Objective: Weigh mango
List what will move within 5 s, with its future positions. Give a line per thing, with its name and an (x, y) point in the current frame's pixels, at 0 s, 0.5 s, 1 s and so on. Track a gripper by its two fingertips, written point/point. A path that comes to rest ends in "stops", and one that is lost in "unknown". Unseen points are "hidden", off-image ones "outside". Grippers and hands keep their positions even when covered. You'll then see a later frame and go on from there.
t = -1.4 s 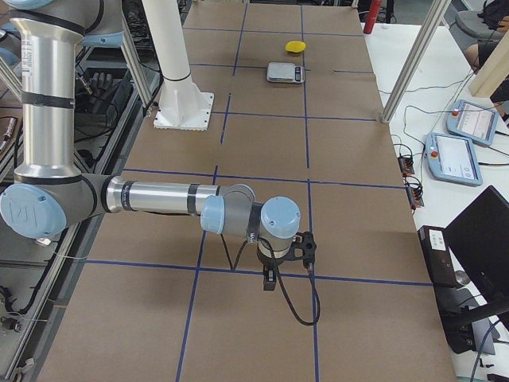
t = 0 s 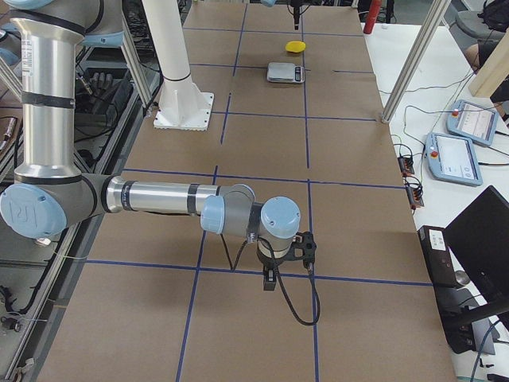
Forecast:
yellow mango: (295, 47) (295, 47) (295, 47) (295, 47) (294, 48) (292, 52) (290, 55) (288, 58) (287, 60) (285, 63) (285, 64)
right gripper: (296, 29)/(297, 25) (297, 43)/(297, 39) (295, 47)/(296, 42) (294, 50)/(295, 45) (293, 52)/(293, 48) (291, 56)/(292, 51) (289, 59)/(290, 55) (289, 57)/(290, 53) (293, 49)/(294, 44) (296, 40)/(297, 36) (298, 36)/(299, 31)

